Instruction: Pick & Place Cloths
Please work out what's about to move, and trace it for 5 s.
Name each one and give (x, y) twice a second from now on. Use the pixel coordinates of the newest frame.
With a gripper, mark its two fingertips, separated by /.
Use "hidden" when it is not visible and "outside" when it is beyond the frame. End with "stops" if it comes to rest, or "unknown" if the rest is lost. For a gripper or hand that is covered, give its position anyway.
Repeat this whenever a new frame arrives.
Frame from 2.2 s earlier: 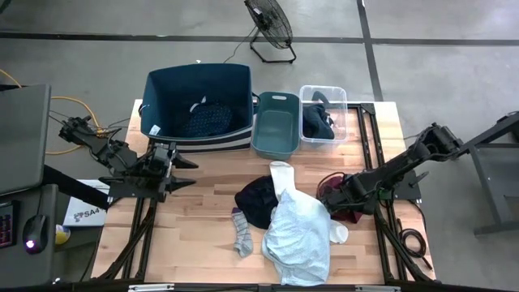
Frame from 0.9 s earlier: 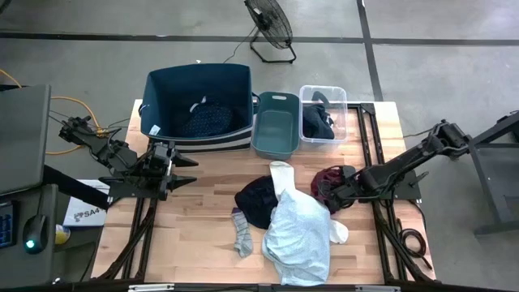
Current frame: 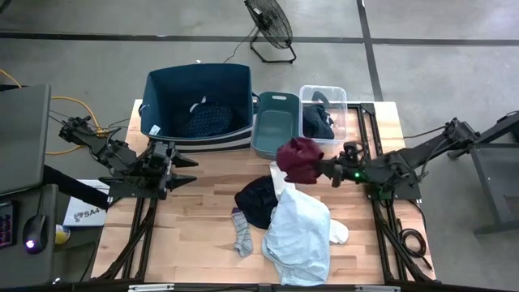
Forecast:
maroon cloth: (299, 160) (302, 145) (323, 115) (322, 115) (322, 115) (320, 115) (319, 120) stops
robot's left gripper: (199, 165)/(197, 178) (199, 161)/(197, 174) (198, 155)/(198, 168) (197, 152)/(198, 163) (197, 151)/(198, 162) (197, 151)/(198, 162) (197, 151)/(198, 162) (197, 151)/(198, 162) (197, 152)/(198, 163) (197, 152)/(198, 163) (198, 156)/(198, 168)
robot's right gripper: (310, 163)/(310, 163) (313, 148)/(313, 148) (329, 116)/(329, 116) (325, 111)/(325, 111) (326, 106)/(326, 106) (326, 107)/(326, 107) (323, 116)/(323, 116) (324, 117)/(328, 112) (329, 126)/(340, 115) (341, 150)/(353, 144) (330, 175)/(344, 172)

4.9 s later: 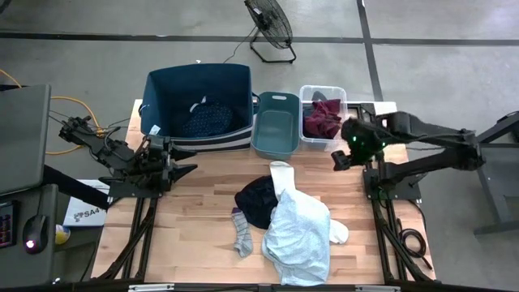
light blue garment: (298, 238) (298, 238) (298, 238) (298, 238) (298, 238) (298, 239) (298, 240) (295, 239) (284, 226) (271, 195) (268, 166)
plain white sock: (317, 238) (317, 238) (317, 238) (317, 238) (317, 238) (317, 238) (317, 238) (316, 239) (310, 240) stops
dark navy cloth: (259, 201) (259, 201) (259, 201) (259, 201) (259, 201) (259, 201) (259, 201) (259, 200) (255, 194) stops
robot's left gripper: (198, 154)/(198, 166) (198, 163)/(198, 175) (198, 164)/(198, 176) (198, 166)/(197, 179) (198, 166)/(197, 179) (198, 167)/(197, 180) (198, 167)/(197, 180) (198, 167)/(197, 180) (198, 167)/(197, 180) (198, 167)/(197, 180) (198, 161)/(197, 175)
robot's right gripper: (334, 170)/(348, 167) (311, 210)/(324, 204) (297, 241)/(313, 241) (293, 243)/(309, 246) (294, 243)/(309, 242) (296, 246)/(311, 241) (299, 243)/(310, 238) (303, 245)/(304, 245) (291, 229)/(293, 229) (284, 194)/(285, 193) (285, 156)/(285, 155)

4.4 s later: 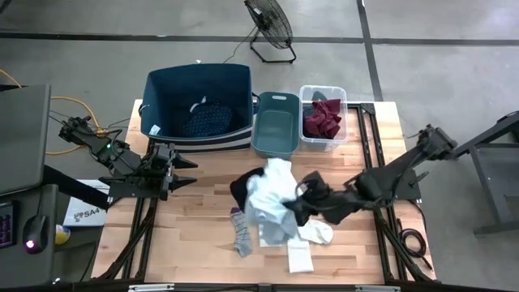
light blue garment: (272, 201) (269, 172) (266, 143) (265, 146) (265, 157) (265, 164) (267, 167) (267, 169) (267, 167) (247, 142) (212, 104)
robot's left gripper: (198, 167)/(197, 180) (198, 164)/(197, 178) (202, 148)/(203, 167) (213, 129)/(226, 153) (251, 125)/(261, 153) (264, 134)/(270, 164) (265, 136)/(270, 165) (266, 142)/(268, 158) (264, 145)/(266, 153) (243, 123)/(245, 130) (194, 81)/(198, 85)
robot's right gripper: (284, 202)/(285, 202) (286, 162)/(286, 161) (280, 144)/(281, 143) (278, 137)/(278, 136) (267, 151)/(267, 150) (267, 153)/(266, 152) (267, 153)/(267, 152) (259, 156)/(259, 155) (265, 157)/(264, 153) (281, 149)/(280, 143) (285, 139)/(285, 132)

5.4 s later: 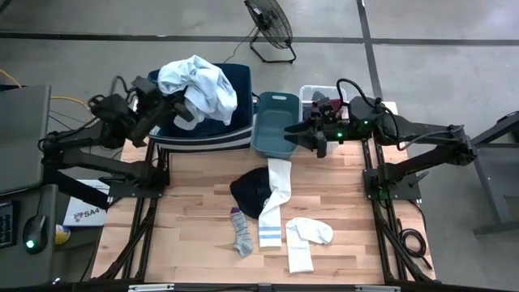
light blue garment: (200, 90) (208, 97) (206, 113) (205, 118) (211, 114) stops
robot's left gripper: (183, 72)/(188, 75) (193, 78)/(199, 81) (196, 98)/(201, 99) (199, 109)/(205, 112) (193, 103)/(208, 110) (191, 103)/(201, 113) (193, 107)/(199, 118) (194, 111)/(199, 122) (192, 124)/(194, 137) (188, 139)/(187, 153) (197, 144)/(194, 160)
robot's right gripper: (285, 137)/(285, 130) (284, 136)/(285, 130) (284, 135)/(286, 128) (284, 134)/(286, 128) (285, 136)/(287, 131) (294, 163)/(299, 159) (303, 217)/(305, 207) (301, 239)/(303, 227) (298, 242)/(300, 231) (298, 242)/(300, 230) (305, 235)/(306, 229)

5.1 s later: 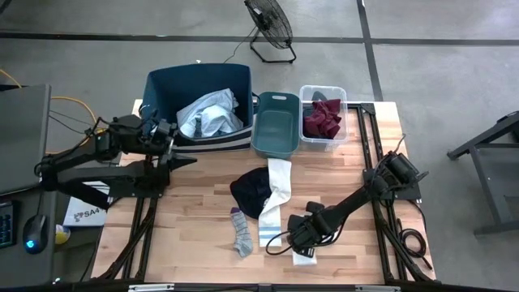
plain white sock: (309, 242) (307, 242) (292, 191) (274, 148) (279, 122) (274, 126) (273, 132) stops
robot's right gripper: (306, 234)/(307, 229) (301, 231)/(301, 231) (293, 193)/(293, 193) (281, 144)/(281, 144) (284, 116)/(284, 116) (280, 120)/(280, 120) (278, 129)/(281, 119) (281, 168)/(282, 157) (286, 194)/(288, 185) (285, 194)/(287, 185) (283, 197)/(285, 188)

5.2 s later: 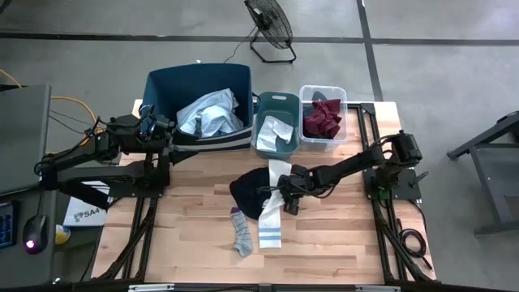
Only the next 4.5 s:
white sock with blue stripes: (274, 204) (280, 210) (287, 194) (286, 175) (280, 158) (277, 139) (276, 124) (274, 125) (272, 129) (273, 130)
dark navy cloth: (254, 192) (262, 194) (267, 193) (271, 193) stops
robot's right gripper: (284, 199)/(286, 191) (295, 201)/(295, 201) (299, 194)/(299, 194) (295, 165)/(295, 165) (294, 153)/(294, 153) (287, 125)/(287, 125) (279, 111)/(279, 111) (276, 115)/(276, 115) (275, 124)/(275, 124) (275, 126)/(276, 121)

